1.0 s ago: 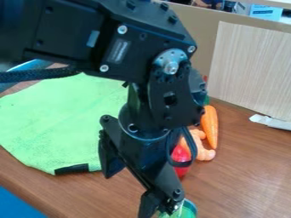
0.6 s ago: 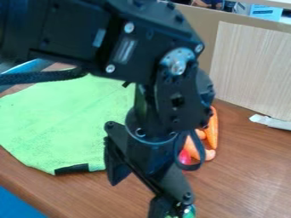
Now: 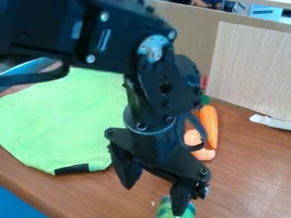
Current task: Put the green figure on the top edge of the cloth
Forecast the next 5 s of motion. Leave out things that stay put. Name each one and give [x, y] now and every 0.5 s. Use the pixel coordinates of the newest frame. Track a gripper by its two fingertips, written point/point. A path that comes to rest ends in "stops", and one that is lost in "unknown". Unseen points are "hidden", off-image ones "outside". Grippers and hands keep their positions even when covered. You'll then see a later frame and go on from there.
green can: [175, 216] [175, 216] [175, 216] [167, 216] [159, 216] [149, 212] [150, 209] [165, 212] [163, 209] [157, 202] [151, 195]
black robot gripper: [128, 189]/[178, 216] [128, 204]/[177, 216] [132, 215]/[181, 216] [135, 216]/[174, 216] [138, 216]/[166, 216] [146, 206]/[162, 210] [145, 191]/[166, 193] [135, 205]/[183, 209] [137, 211]/[186, 215] [133, 203]/[181, 207] [130, 195]/[177, 199]

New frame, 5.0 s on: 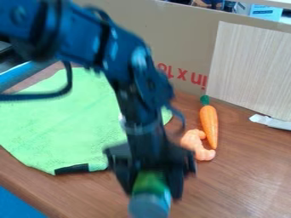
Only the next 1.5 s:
green can: [151, 195] [151, 133] [142, 99] [126, 95]
black robot gripper: [130, 195]/[177, 199] [132, 136]/[173, 133] [126, 105]/[160, 100] [111, 101]/[141, 96]

